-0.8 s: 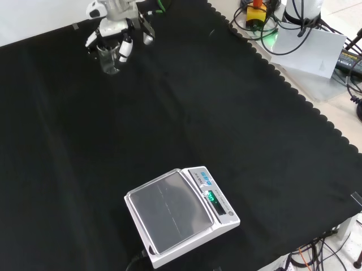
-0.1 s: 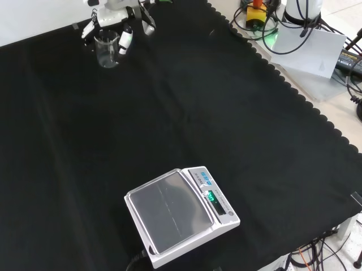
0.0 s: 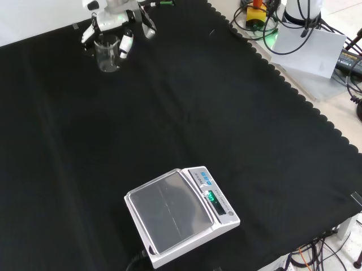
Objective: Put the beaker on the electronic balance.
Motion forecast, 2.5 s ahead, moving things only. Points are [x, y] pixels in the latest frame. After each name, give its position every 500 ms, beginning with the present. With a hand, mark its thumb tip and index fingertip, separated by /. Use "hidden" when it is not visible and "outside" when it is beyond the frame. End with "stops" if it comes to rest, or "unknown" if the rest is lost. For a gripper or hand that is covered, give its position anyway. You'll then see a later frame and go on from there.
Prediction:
clear glass beaker: [108, 54] [117, 94] [141, 140] [167, 171] [175, 182] [175, 185]
five-fingered robot hand: [119, 63]/[92, 55] [132, 103]/[101, 98] [160, 147]/[127, 148] [185, 175]/[152, 183] [193, 185]/[162, 195] [199, 185]/[150, 204]

